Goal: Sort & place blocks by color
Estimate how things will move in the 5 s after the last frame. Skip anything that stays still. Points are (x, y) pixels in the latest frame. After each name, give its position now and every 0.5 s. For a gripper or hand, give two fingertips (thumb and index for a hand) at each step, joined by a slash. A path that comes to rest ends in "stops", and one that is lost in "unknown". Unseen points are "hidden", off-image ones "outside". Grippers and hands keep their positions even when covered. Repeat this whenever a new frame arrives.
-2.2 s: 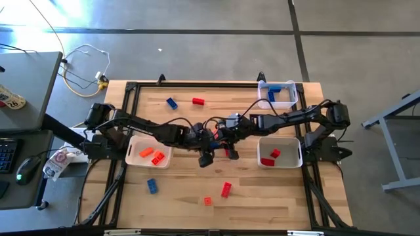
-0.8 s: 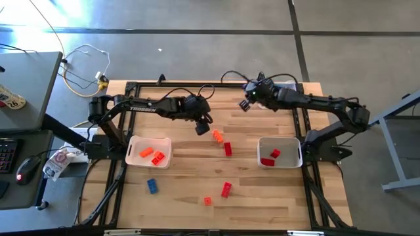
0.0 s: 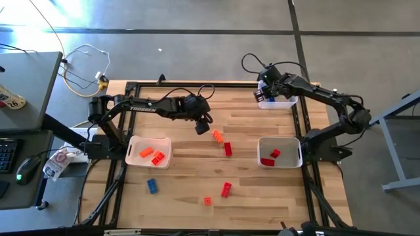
robot's left gripper: (203, 111)/(207, 119) (203, 111)/(206, 119) (199, 109)/(202, 117) (189, 106)/(192, 115) (178, 111)/(180, 119) stops
robot's right gripper: (265, 92)/(268, 91) (263, 97)/(267, 95) (262, 95)/(268, 94) (246, 104)/(252, 102) (229, 113)/(233, 110) (222, 117)/(226, 112) (225, 123)/(230, 119) (224, 135)/(229, 132) (226, 143)/(231, 140) (227, 146)/(233, 142) (226, 151)/(232, 147)

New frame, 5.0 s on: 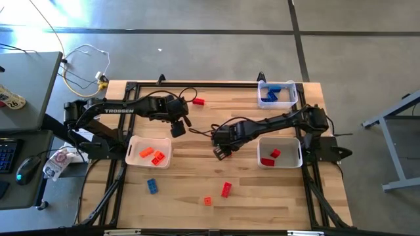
robot's left gripper: (179, 114)/(182, 122) (177, 110)/(180, 118) (174, 104)/(178, 112) (174, 105)/(178, 113) (174, 105)/(178, 113) (174, 104)/(178, 112) (174, 104)/(178, 112) (177, 114)/(180, 122) (175, 131)/(175, 139) (179, 140)/(177, 150) (179, 145)/(177, 154)
robot's right gripper: (226, 151)/(232, 147) (225, 152)/(230, 148) (227, 151)/(233, 148) (229, 153)/(235, 150) (232, 152)/(234, 151) (238, 145)/(241, 143) (259, 138)/(261, 136) (269, 147)/(272, 146) (271, 154)/(274, 152) (266, 155)/(270, 152) (268, 156)/(271, 153)

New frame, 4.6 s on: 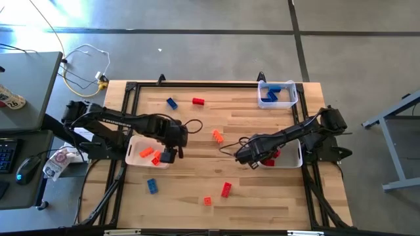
hand on the left: outside outside outside outside outside (126, 235)/(128, 224) (128, 231)/(132, 217) (134, 228)/(140, 214) (138, 226)/(143, 211) (140, 224)/(145, 209) (142, 222)/(146, 208)
robot's left gripper: (179, 142)/(177, 151) (179, 145)/(177, 154) (180, 143)/(178, 152) (180, 123)/(180, 132) (175, 104)/(177, 113) (175, 85)/(175, 94) (175, 87)/(172, 96) (175, 95)/(170, 103) (171, 99)/(166, 106) (172, 98)/(167, 105) (174, 97)/(170, 104)
robot's right gripper: (266, 155)/(270, 152) (268, 158)/(272, 156) (266, 157)/(271, 153) (272, 154)/(278, 148) (267, 142)/(273, 136) (264, 137)/(270, 131) (262, 137)/(268, 132) (261, 137)/(268, 132) (259, 138)/(265, 132) stops

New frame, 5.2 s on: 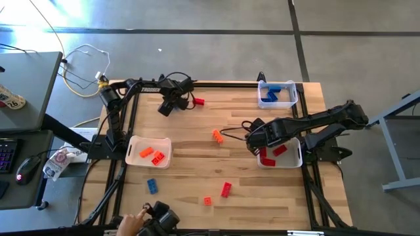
blue block: (173, 104) (175, 104) (184, 104) (192, 120) (201, 137) (210, 151) (215, 152) (218, 153) (218, 154) (220, 151) (226, 141)
hand on the left: (143, 223)/(146, 208) (144, 225)/(144, 212) (142, 232)/(149, 222) outside outside outside outside outside outside outside outside
robot's left gripper: (174, 98)/(169, 105) (172, 99)/(170, 103) (182, 103)/(181, 106) (194, 117)/(193, 121) (204, 139)/(201, 142) (213, 152)/(209, 155) (219, 152)/(215, 156) (221, 154)/(218, 158) (222, 154)/(218, 158) (224, 149)/(220, 154) (222, 125)/(219, 135)
robot's right gripper: (257, 139)/(264, 133) (257, 140)/(263, 135) (248, 144)/(253, 138) (234, 145)/(235, 137) (225, 148)/(223, 138) (219, 155)/(216, 146) (220, 159)/(216, 149) (219, 158)/(215, 149) (218, 157)/(216, 154) (219, 155)/(217, 152) (224, 142)/(224, 139)

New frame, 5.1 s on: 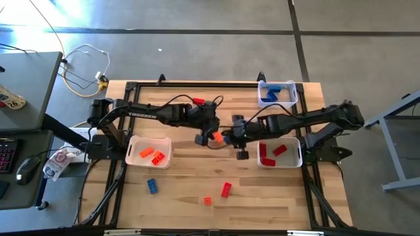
blue block: (227, 139) (234, 123) hidden hidden (270, 96) (272, 95) (272, 94) hidden hidden (272, 93) (272, 93)
robot's left gripper: (220, 123)/(217, 132) (211, 114)/(209, 124) (206, 107)/(206, 116) (201, 98)/(202, 107) (201, 98)/(202, 107) (199, 115)/(198, 124) (192, 116)/(191, 125) (181, 109)/(182, 118) (175, 109)/(177, 118) stops
robot's right gripper: (227, 141)/(226, 138) (237, 125)/(238, 122) (249, 111)/(250, 109) (259, 100)/(260, 98) (270, 90)/(273, 88) (274, 90)/(277, 89) (271, 94)/(278, 91) (264, 92)/(272, 89) (240, 100)/(246, 95) (225, 113)/(230, 107) (217, 124)/(221, 118)

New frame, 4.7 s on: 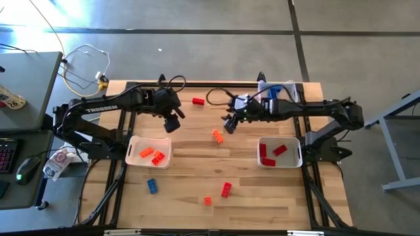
orange block: (217, 136) (217, 136) (217, 136) (217, 136) (217, 136) (217, 136) (214, 137) (211, 137) (206, 132) (202, 127) (200, 126)
robot's left gripper: (173, 108)/(177, 117) (173, 107)/(177, 115) (174, 106)/(178, 115) (175, 106)/(179, 115) (175, 106)/(179, 115) (175, 106)/(178, 115) (177, 109)/(180, 118) (188, 115)/(186, 125) (196, 122)/(193, 132) (201, 121)/(199, 131) (201, 124)/(200, 129)
robot's right gripper: (222, 117)/(226, 111) (216, 127)/(220, 121) (216, 136)/(221, 130) (217, 139)/(222, 134) (219, 142)/(223, 138) (219, 142)/(222, 138) (217, 141)/(220, 137) (214, 143)/(215, 139) (209, 138)/(209, 133) (204, 132)/(204, 127) (204, 132)/(203, 127)

